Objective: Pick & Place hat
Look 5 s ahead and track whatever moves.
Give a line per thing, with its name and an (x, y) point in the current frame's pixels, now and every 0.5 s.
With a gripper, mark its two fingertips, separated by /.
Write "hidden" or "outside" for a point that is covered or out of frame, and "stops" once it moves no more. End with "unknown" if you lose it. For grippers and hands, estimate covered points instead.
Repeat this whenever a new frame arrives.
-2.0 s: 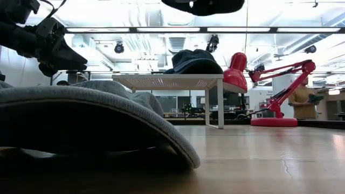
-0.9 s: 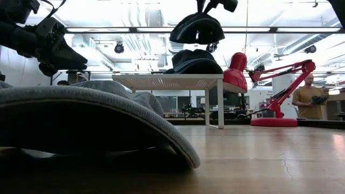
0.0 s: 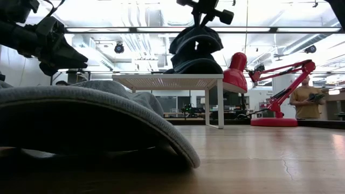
dark blue cap: (196, 40) (191, 40) (192, 45) (191, 49) (191, 53) (191, 53) stops
robot's left gripper: (87, 65)/(87, 60) (87, 65)/(87, 60) (87, 65)/(87, 60) (87, 65)/(87, 60) (87, 65)/(87, 60) (88, 63)/(88, 57) (88, 61)/(89, 55) (88, 61)/(89, 55) (89, 58)/(89, 51) (85, 56)/(86, 50) (88, 50)/(90, 44)
robot's right gripper: (196, 34)/(197, 34) (192, 34)/(193, 34) (192, 40)/(193, 40) (193, 44)/(194, 44) (190, 42)/(197, 44) (187, 23)/(193, 26) (187, 41)/(190, 42) (190, 31)/(192, 32) (212, 1)/(214, 2) outside (238, 13)/(239, 14)

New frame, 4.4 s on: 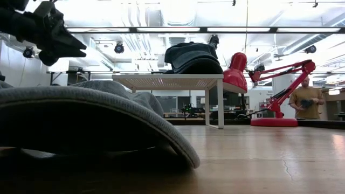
robot's left gripper: (87, 55)/(87, 48) (85, 54)/(87, 49) (96, 37)/(99, 31) (99, 31)/(104, 24) (69, 44)/(79, 42) (62, 58)/(72, 58) (66, 62)/(77, 61) (69, 64)/(81, 64) (60, 85)/(81, 86) (60, 105)/(83, 106) (60, 132)/(83, 130)
robot's right gripper: outside (240, 10)/(240, 11) (251, 26)/(252, 27) (268, 26)/(268, 28) (271, 38)/(271, 39) (270, 41)/(270, 42) stops

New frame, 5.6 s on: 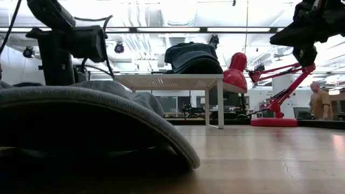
gray cap: hidden hidden (84, 46) (111, 38) (126, 52) (140, 63) (144, 65) stops
robot's left gripper: (76, 126)/(77, 126) (74, 78)/(74, 78) (91, 37)/(91, 37) (117, 32)/(117, 32) (134, 52)/(134, 52) (143, 61)/(143, 61) (148, 65)/(148, 65) (149, 66)/(149, 66) (149, 67)/(150, 66) (147, 67)/(153, 66) (148, 65)/(154, 64)

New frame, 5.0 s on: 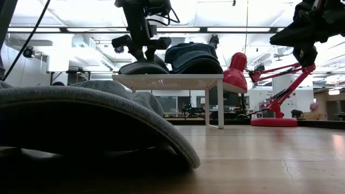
robot's left gripper: (148, 65)/(154, 64) (145, 60)/(154, 59) (141, 43)/(149, 38) (105, 28)/(115, 19) (61, 6)/outside outside outside outside outside outside outside

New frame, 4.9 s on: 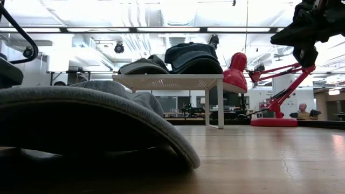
gray cap with lighter brim: hidden hidden (86, 13) (105, 16) (136, 21) (146, 30) (146, 38) (144, 44) (144, 46) (144, 49) (144, 51)
robot's left gripper: outside outside (66, 8)/(66, 8) outside (132, 16)/(132, 16) (145, 34)/(146, 34) (138, 34)/(138, 34) (144, 44)/(145, 44) (141, 40)/(141, 39) (144, 49)/(144, 49) (144, 50)/(147, 48)

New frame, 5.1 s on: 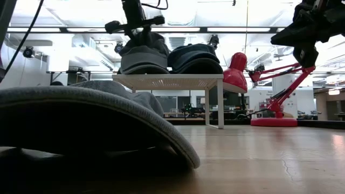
robot's left gripper: (143, 50)/(148, 48) (139, 45)/(148, 42) (141, 38)/(149, 35) (144, 30)/(152, 26) (140, 30)/(149, 26) (138, 25)/(146, 22) outside outside outside (135, 24)/(162, 13) (107, 44)/(140, 39)
robot's right gripper: (271, 41)/(271, 42) (271, 40)/(271, 42) (271, 40)/(271, 42) (271, 41)/(271, 42) (271, 40)/(271, 42) (271, 41)/(271, 42) (272, 40)/(272, 42) (273, 40)/(273, 41) (278, 53)/(278, 54) (279, 51)/(278, 52) (283, 42)/(282, 43)

